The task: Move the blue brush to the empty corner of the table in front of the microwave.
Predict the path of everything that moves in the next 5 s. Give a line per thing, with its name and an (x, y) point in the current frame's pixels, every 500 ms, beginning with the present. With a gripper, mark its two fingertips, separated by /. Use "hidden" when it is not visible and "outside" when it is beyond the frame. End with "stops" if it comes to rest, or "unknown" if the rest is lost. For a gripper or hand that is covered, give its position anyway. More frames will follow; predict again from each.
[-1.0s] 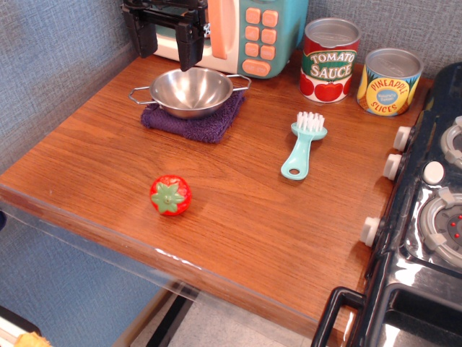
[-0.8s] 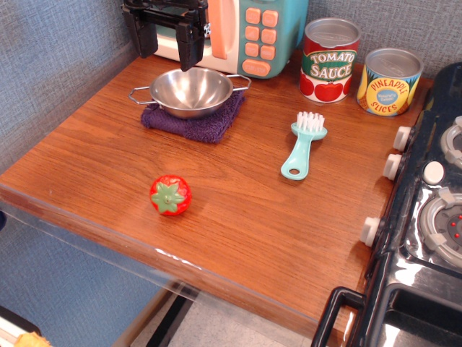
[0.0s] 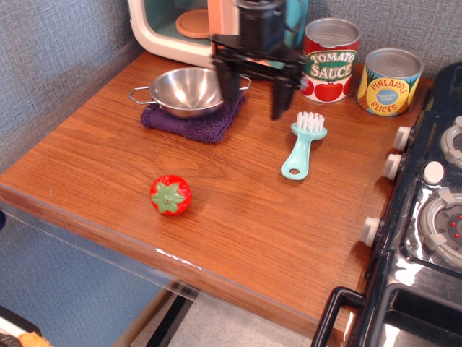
light blue brush with white bristles: (304, 143) (304, 143) (302, 141) (290, 137) (279, 137) (242, 92) (142, 74) (83, 92) (67, 132) (69, 148) (71, 149)
black robot gripper: (230, 106)/(276, 119) (260, 139)/(309, 155) (262, 152)/(312, 162) (264, 153)/(297, 160) (265, 153)/(287, 159) (226, 105)/(249, 111) (126, 82)/(148, 87) (64, 102)/(84, 109) (50, 142)/(68, 149) (46, 146)/(74, 154) (40, 129)/(82, 139)

